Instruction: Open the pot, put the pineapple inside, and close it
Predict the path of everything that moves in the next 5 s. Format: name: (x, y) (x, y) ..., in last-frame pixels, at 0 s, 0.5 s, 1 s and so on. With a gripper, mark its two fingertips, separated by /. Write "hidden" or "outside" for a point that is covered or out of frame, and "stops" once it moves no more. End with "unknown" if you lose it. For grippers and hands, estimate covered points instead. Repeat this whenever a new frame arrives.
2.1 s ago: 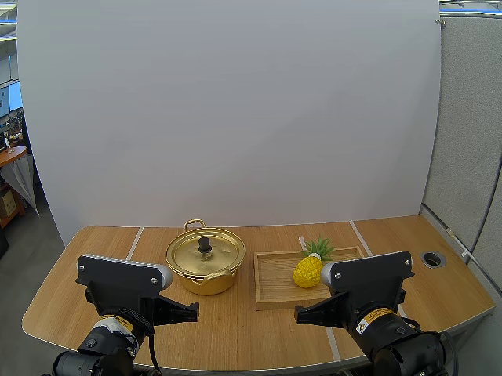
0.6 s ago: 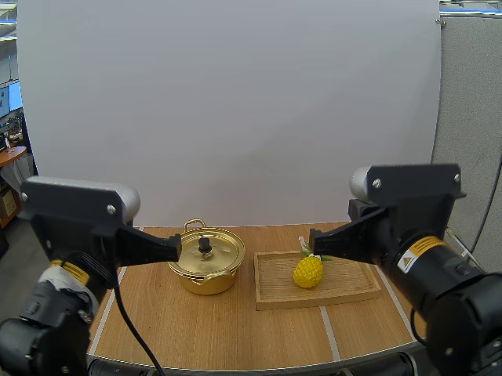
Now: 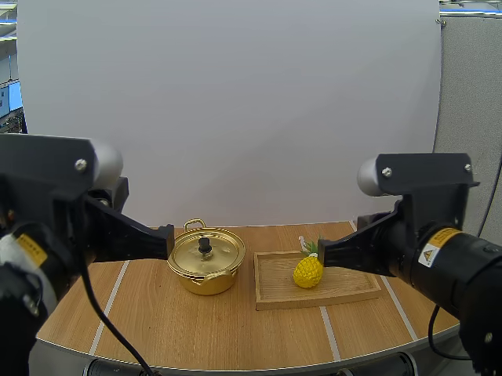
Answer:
gold pot lid with black knob: (206, 251) (206, 251) (206, 251) (206, 251) (206, 251) (206, 251) (206, 251) (206, 251) (205, 248) (204, 232) (197, 122)
robot's left gripper: (122, 185)/(122, 185) (151, 199)/(151, 199) (161, 207)/(163, 207) (142, 203)/(184, 210) (159, 205)/(195, 223) (182, 209)/(209, 225) (194, 225)/(217, 240) (196, 231)/(219, 246) (197, 235)/(219, 249) (203, 220)/(212, 226) (194, 103)/(204, 110)
robot's right gripper: (363, 227)/(363, 227) (346, 247)/(346, 247) (338, 251)/(338, 251) (314, 246)/(356, 244) stops

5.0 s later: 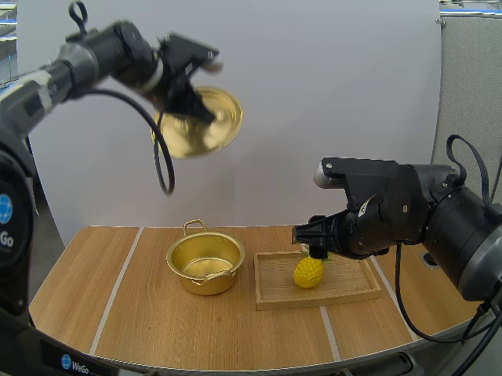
gold pot lid with black knob: (197, 122) (184, 25) (183, 20) stops
yellow toy pineapple: (311, 265) (311, 265) (311, 265) (311, 265) (311, 265) (311, 265) (311, 265) (312, 265) (313, 267) (313, 246) (264, 189)
robot's left gripper: (194, 103)/(204, 110) (176, 7)/(189, 14) outside/(185, 1) stops
robot's right gripper: (312, 245)/(355, 245) (311, 245)/(355, 245) (305, 244)/(348, 252) (306, 249)/(345, 258) (302, 239)/(337, 251) (300, 249)/(334, 262) (299, 259)/(331, 271) (298, 267)/(330, 279) (300, 274)/(328, 284) (300, 259)/(328, 268) (247, 192)/(279, 192)

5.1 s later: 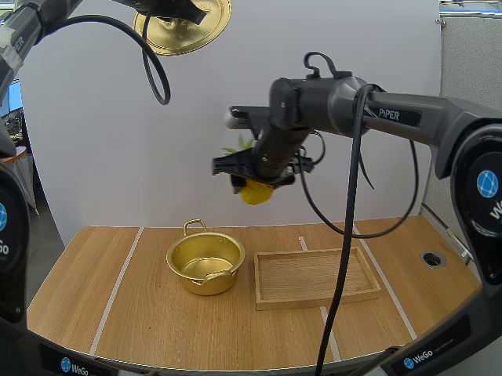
yellow toy pineapple: (252, 175) (204, 200) (205, 222) (206, 245) (206, 255) (206, 263) stops
robot's right gripper: (233, 188)/(265, 187) (190, 218)/(220, 210) (192, 245)/(219, 234) (196, 258)/(222, 246) (199, 274)/(224, 262) (198, 274)/(227, 261) (194, 227)/(228, 214) (212, 176)/(254, 166) (264, 197)/(311, 185) (292, 239)/(338, 221) (300, 238)/(345, 216)

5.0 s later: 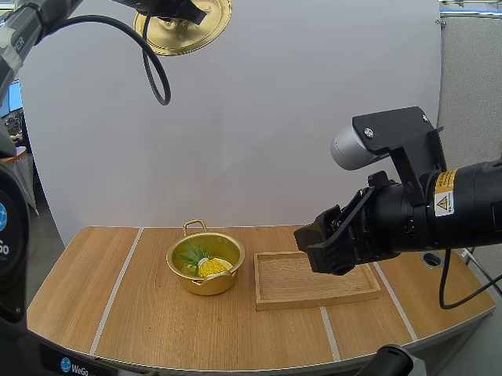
gold pot lid with black knob: (183, 20) (183, 20) (183, 20) (184, 33) (195, 80) (202, 132) (203, 177) (204, 222) (205, 246) (206, 251) (206, 251)
robot's left gripper: outside/(185, 0) outside/(185, 0) outside/(185, 0) outside/(185, 2) (182, 41)/(194, 48) (200, 125)/(210, 132) (205, 168)/(213, 175) (209, 214)/(215, 220) (207, 237)/(214, 243) (208, 241)/(214, 247) (202, 240)/(220, 257)
robot's right gripper: (300, 238)/(345, 216) (323, 227)/(324, 227) (326, 226)/(326, 226) (326, 226)/(326, 226) (334, 224)/(334, 224) (326, 262)/(326, 262) stops

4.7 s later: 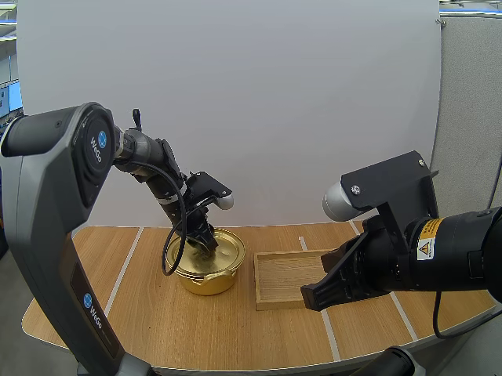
robot's left gripper: (206, 240)/(217, 253) (195, 233)/(212, 251) (172, 154)/(195, 178) (142, 108)/(176, 140) (119, 116)/(165, 152) (149, 179)/(154, 183) (179, 209)/(179, 209) (141, 155)/(141, 155) (136, 202)/(136, 202) (137, 226)/(138, 226) (161, 251)/(161, 251)
robot's right gripper: (327, 262)/(327, 262) (327, 262)/(327, 262) (329, 261)/(329, 261) (329, 261)/(329, 261) (329, 261)/(329, 261) (332, 260)/(332, 260) (343, 254)/(343, 254) (357, 183)/(357, 183) (336, 218)/(336, 218) (333, 249)/(333, 249) (334, 259)/(334, 259)

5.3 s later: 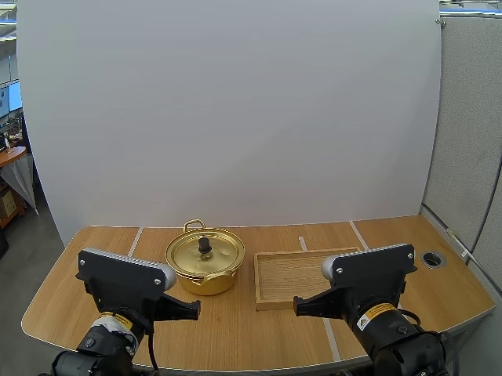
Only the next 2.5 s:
robot's left gripper: (164, 261)/(164, 261) (153, 277)/(153, 277) stops
robot's right gripper: (336, 271)/(336, 271) (334, 288)/(334, 288) stops

